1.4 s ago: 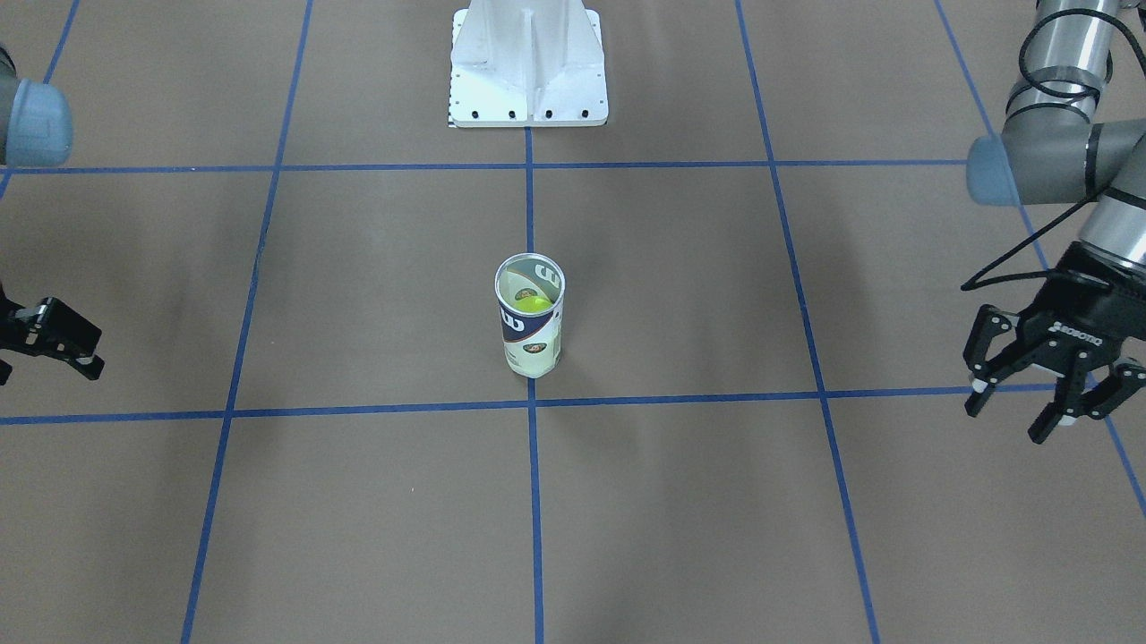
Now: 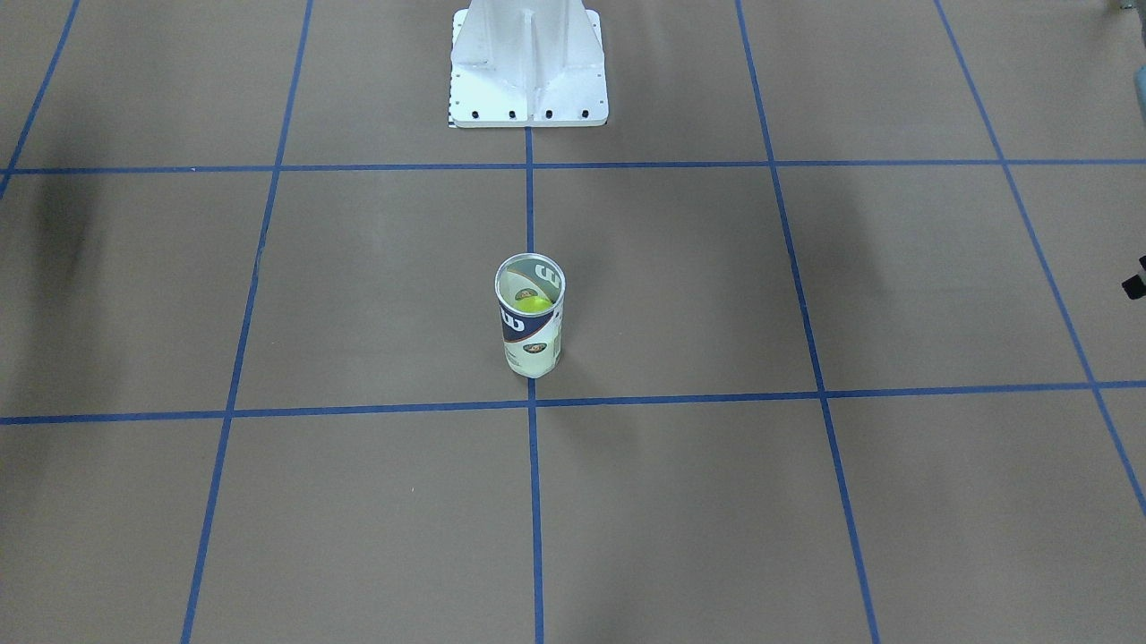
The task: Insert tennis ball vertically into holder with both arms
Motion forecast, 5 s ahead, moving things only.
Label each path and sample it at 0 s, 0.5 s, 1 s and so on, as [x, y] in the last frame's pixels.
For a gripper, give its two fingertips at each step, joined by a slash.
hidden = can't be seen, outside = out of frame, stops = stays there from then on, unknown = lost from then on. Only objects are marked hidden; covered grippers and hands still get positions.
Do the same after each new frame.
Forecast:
robot's left gripper: outside/[1135, 291] outside outside outside outside outside outside stops

